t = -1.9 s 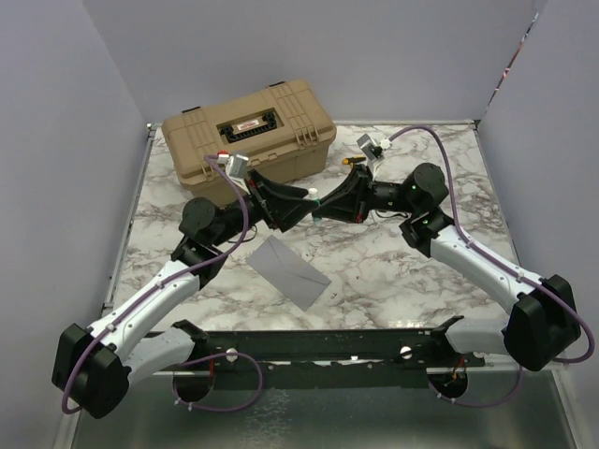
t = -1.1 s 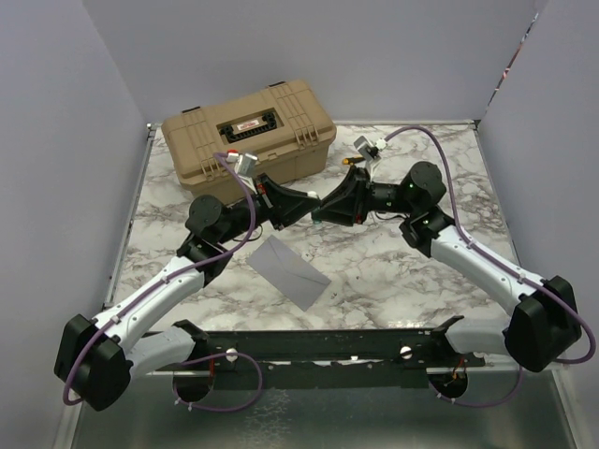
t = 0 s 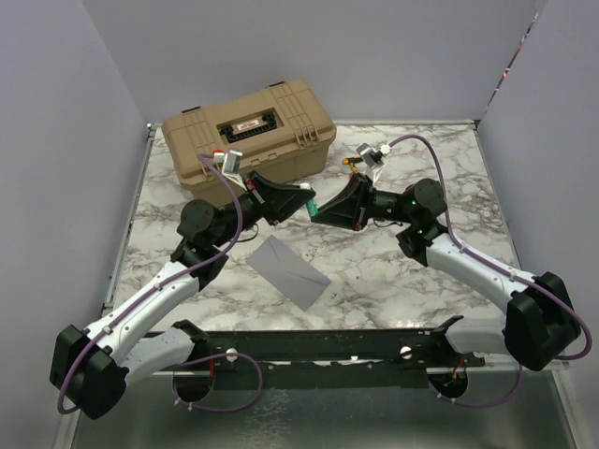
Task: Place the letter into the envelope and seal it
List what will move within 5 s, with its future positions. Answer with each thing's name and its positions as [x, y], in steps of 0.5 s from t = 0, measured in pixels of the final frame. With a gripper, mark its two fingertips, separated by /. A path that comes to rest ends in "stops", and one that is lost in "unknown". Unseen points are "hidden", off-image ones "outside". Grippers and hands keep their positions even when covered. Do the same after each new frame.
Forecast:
green and white glue stick: [310, 201] [310, 195] [310, 192] [301, 187] [296, 183] [294, 183] [290, 180] [278, 166] [283, 173] [294, 186] [304, 199]
robot's left gripper: [313, 189]/[314, 190] [315, 194]/[317, 196] [317, 192]/[318, 193] [305, 183]/[306, 183] [302, 181]/[303, 181] [300, 181]/[301, 180] [296, 181]/[298, 181] [283, 164]/[286, 163] [287, 168]/[290, 166] [304, 182]/[307, 184] [310, 195]/[311, 197]
robot's right gripper: [311, 216]/[311, 216] [312, 212]/[311, 212] [311, 210]/[311, 209] [311, 205]/[309, 203] [301, 196]/[300, 196] [298, 200]/[298, 199] [296, 197]/[297, 197] [288, 175]/[290, 173] [276, 199]/[293, 183] [303, 227]/[312, 220] [307, 227]/[305, 218]

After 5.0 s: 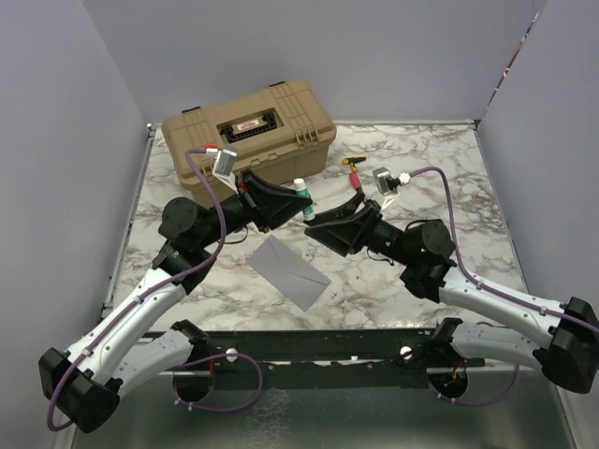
green and white glue stick: [304, 199] [303, 199] [302, 199] [296, 189] [285, 172] [284, 170] [293, 168] [306, 185] [308, 201] [301, 195] [280, 175]
robot's left gripper: [310, 195]/[311, 197] [309, 194]/[310, 197] [308, 196]/[309, 199] [302, 187]/[303, 188] [287, 170]/[289, 169] [284, 168]/[286, 165] [295, 166]/[298, 165] [311, 184]/[313, 187] [312, 198]/[313, 202] [309, 196]/[310, 200] [281, 172]/[284, 172]
robot's right gripper: [307, 227]/[305, 218] [304, 224]/[302, 216] [302, 218]/[301, 214] [296, 203]/[297, 200] [291, 178]/[295, 173] [292, 175]/[296, 170] [301, 199]/[318, 178] [327, 214]/[338, 197] [310, 226]/[313, 213] [303, 213]/[304, 213] [287, 182]/[289, 180]

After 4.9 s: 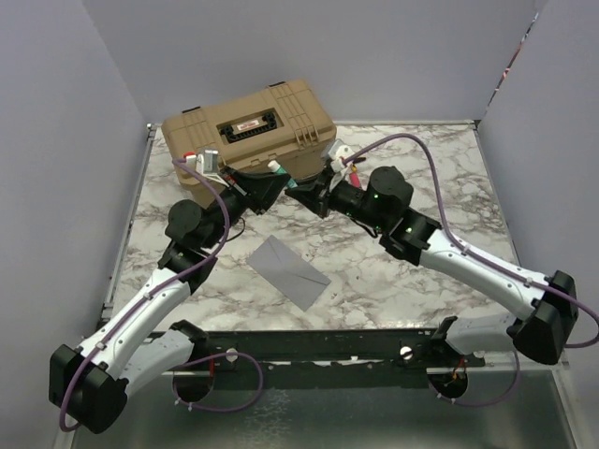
green and white glue stick: [283, 175] [271, 176] [289, 189] [299, 203] [297, 200] [295, 200] [294, 208] stops
robot's left gripper: [287, 173]/[289, 174] [274, 175]/[276, 174] [292, 188]/[295, 189] [303, 203]/[305, 205] [302, 199]/[305, 203] [303, 201]/[303, 202] [300, 212]/[301, 213] stops
robot's right gripper: [291, 184]/[292, 182] [279, 188]/[289, 176] [295, 213]/[304, 198] [291, 221]/[294, 215] [287, 219]/[289, 214] [284, 222]/[285, 216] [305, 231]/[313, 213] [360, 189]/[382, 192] [389, 225]/[404, 229] [391, 231]/[400, 234] [390, 230]/[392, 231]

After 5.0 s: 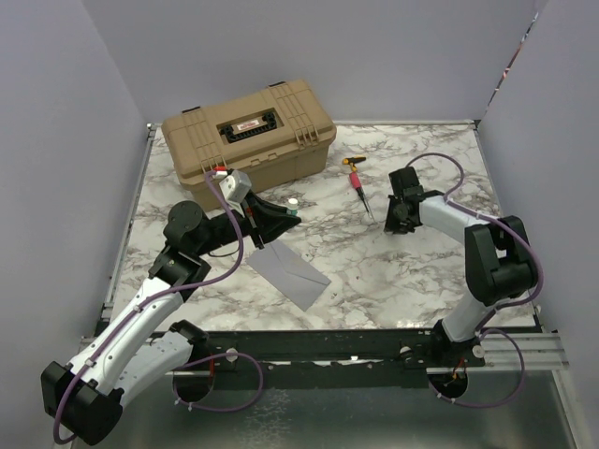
green and white glue stick: [292, 210] [292, 210] [292, 211] [307, 220] [320, 230] [330, 233] [336, 234] [337, 240] [333, 247] [328, 253] [322, 259]
robot's left gripper: [299, 214]/[300, 216] [299, 215]/[300, 217] [299, 216]/[300, 218] [310, 221]/[310, 223] [328, 237]/[329, 238] [336, 240]/[336, 241] [342, 239]/[343, 241] [342, 243]/[343, 245] [336, 252]/[337, 253] [333, 254]/[333, 256] [325, 264]/[325, 266]
robot's right gripper: [391, 230]/[393, 231] [381, 229]/[383, 229] [376, 241]/[378, 241] [367, 222]/[370, 222] [350, 219]/[350, 217] [345, 224]/[346, 223] [345, 225]/[345, 224] [345, 230]/[346, 229] [341, 240]/[341, 239] [336, 245]/[337, 245] [328, 258]/[329, 258]

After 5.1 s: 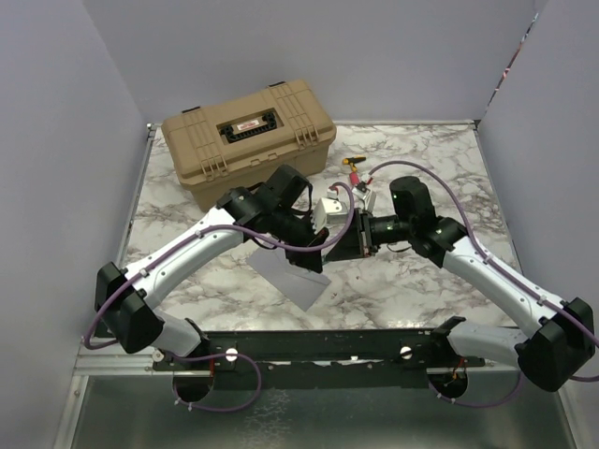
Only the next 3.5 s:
green and white glue stick: [322, 259] [319, 247] [317, 234] [315, 226] hidden hidden hidden [299, 232]
robot's left gripper: [324, 266]/[325, 267] [320, 276]/[320, 278] [328, 248]/[329, 250] [311, 224]/[313, 224] [307, 227]/[308, 227] [296, 233]/[306, 233] [284, 209]/[316, 209] [210, 188]/[248, 179]
robot's right gripper: [327, 260]/[328, 260] [321, 267]/[323, 268] [330, 222]/[347, 219] [346, 214]/[367, 217] [354, 223]/[374, 228] [355, 225]/[375, 231] [360, 225]/[388, 233] [392, 208]/[423, 217]

